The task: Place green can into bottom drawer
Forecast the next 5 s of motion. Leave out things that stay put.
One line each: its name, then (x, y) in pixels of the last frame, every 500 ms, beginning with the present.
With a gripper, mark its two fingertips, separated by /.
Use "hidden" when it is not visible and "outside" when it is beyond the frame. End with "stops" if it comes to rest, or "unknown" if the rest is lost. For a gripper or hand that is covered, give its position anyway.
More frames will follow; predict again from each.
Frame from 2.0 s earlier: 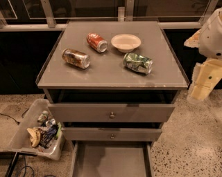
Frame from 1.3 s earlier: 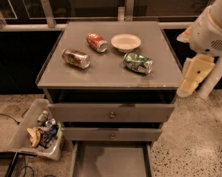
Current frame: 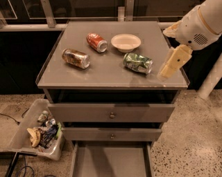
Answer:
green can: (138, 63) (138, 63) (138, 63) (138, 63) (138, 63) (138, 63) (138, 63) (139, 62) (139, 62) (145, 63) (155, 64)
robot gripper: (161, 78)/(164, 32) (148, 81)/(152, 38) (139, 79)/(145, 39) (133, 77)/(141, 39) (132, 77)/(140, 42) (131, 75)/(139, 47) (131, 70)/(137, 53) (132, 69)/(137, 53) (132, 69)/(137, 53) (138, 70)/(142, 53) (147, 70)/(152, 52)

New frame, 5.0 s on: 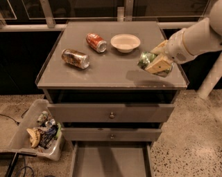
green can: (155, 64) (159, 76) (156, 97) (147, 108) (139, 119) (131, 129) (122, 138) (124, 141) (125, 141) (124, 143) (122, 148)
robot gripper: (147, 70)/(152, 52) (151, 83)/(155, 63) (147, 106)/(153, 85) (140, 116)/(145, 97) (132, 126)/(136, 108) (125, 136)/(129, 119) (118, 145)/(123, 129) (119, 148)/(124, 133) (120, 148)/(126, 133) (118, 150)/(123, 136) (116, 154)/(121, 141)

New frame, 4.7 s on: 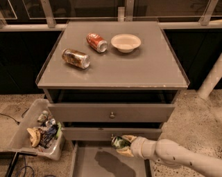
green can: (123, 144) (121, 150) (121, 155) (122, 157) (122, 158) (121, 160) (120, 162) (120, 163) stops
robot gripper: (118, 151)/(123, 137) (116, 156)/(120, 142) (116, 161)/(120, 148) (118, 163)/(122, 150) (118, 164)/(122, 152) (117, 166)/(121, 154) (117, 168)/(121, 156) (116, 169)/(121, 157) (116, 169)/(121, 157) (116, 171)/(122, 155) (115, 176)/(126, 150)

